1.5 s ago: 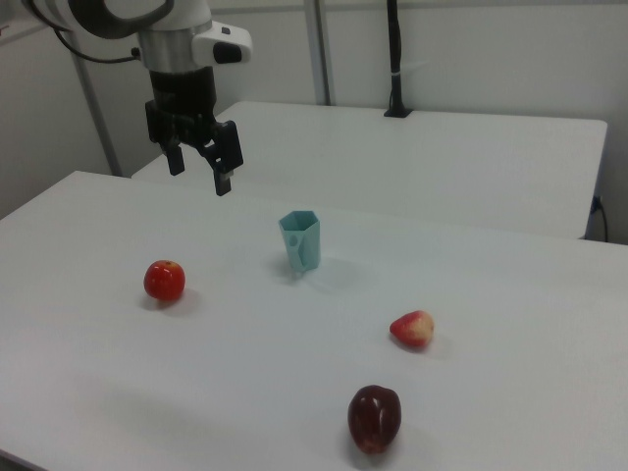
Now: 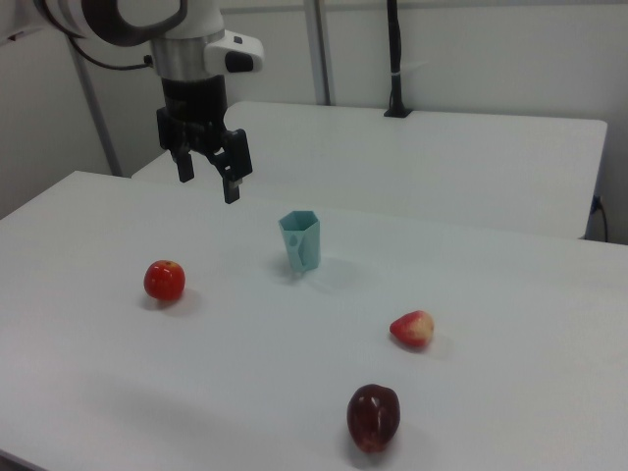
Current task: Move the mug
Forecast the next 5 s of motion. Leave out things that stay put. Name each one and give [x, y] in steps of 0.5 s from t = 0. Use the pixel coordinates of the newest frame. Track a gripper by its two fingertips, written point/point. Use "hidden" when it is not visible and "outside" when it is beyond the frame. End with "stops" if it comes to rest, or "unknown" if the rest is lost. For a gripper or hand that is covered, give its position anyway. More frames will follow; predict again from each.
gripper: [233, 200]/[191, 182] [247, 202]/[206, 185] [263, 207]/[224, 187] [282, 224]/[244, 208] [303, 244]/[264, 236] [301, 255]/[263, 249] [301, 255]/[265, 252] [305, 252]/[276, 251] [302, 254]/[282, 252] stops

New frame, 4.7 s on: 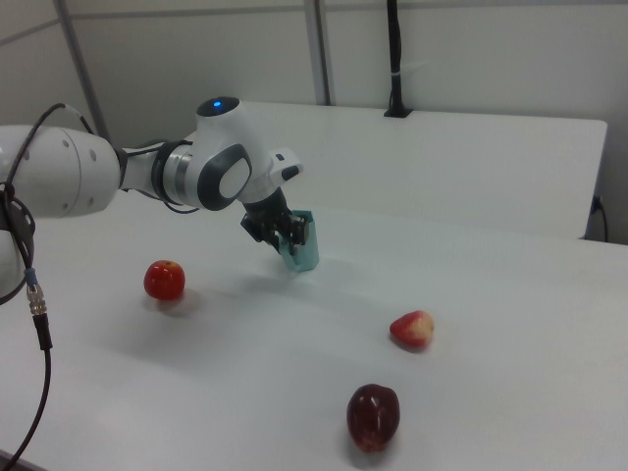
light teal mug: [297, 240] [297, 238] [274, 231] [250, 231] [217, 268] [212, 292] [213, 310] stops
gripper: [298, 254]/[286, 254] [298, 251]/[286, 250] [286, 239]/[274, 238] [247, 243]/[234, 241] [211, 284]/[198, 281] [204, 313]/[191, 310] [210, 323]/[196, 320] [214, 325]/[191, 319] [209, 325]/[166, 313] [221, 229]/[177, 213] [230, 218]/[192, 199]

